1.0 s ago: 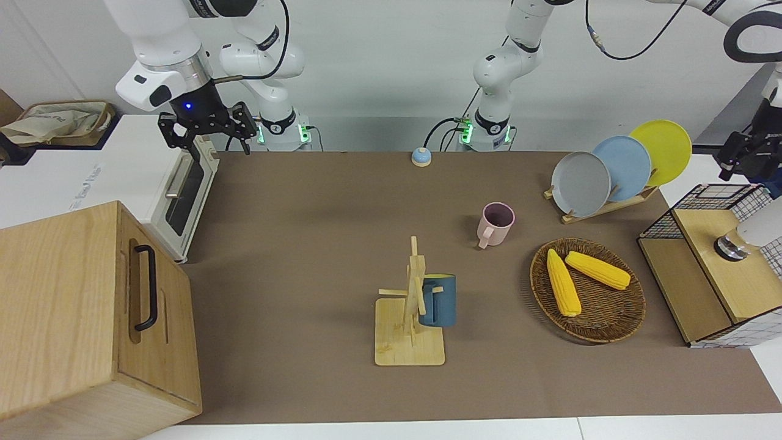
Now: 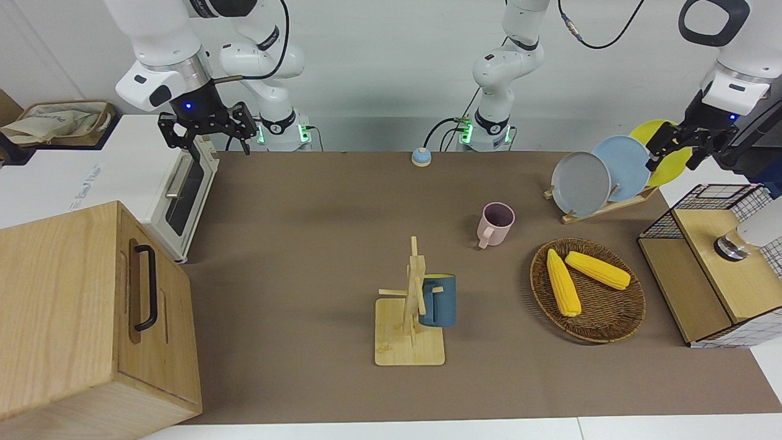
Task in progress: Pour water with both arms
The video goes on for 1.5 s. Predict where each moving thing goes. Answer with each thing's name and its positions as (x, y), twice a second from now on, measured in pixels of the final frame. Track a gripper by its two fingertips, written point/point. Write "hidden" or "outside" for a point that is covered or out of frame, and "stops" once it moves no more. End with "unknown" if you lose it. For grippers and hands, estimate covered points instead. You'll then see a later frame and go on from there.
right gripper: (650, 170)/(692, 169) (629, 169)/(671, 170) (589, 170)/(632, 170) (567, 171)/(612, 169)

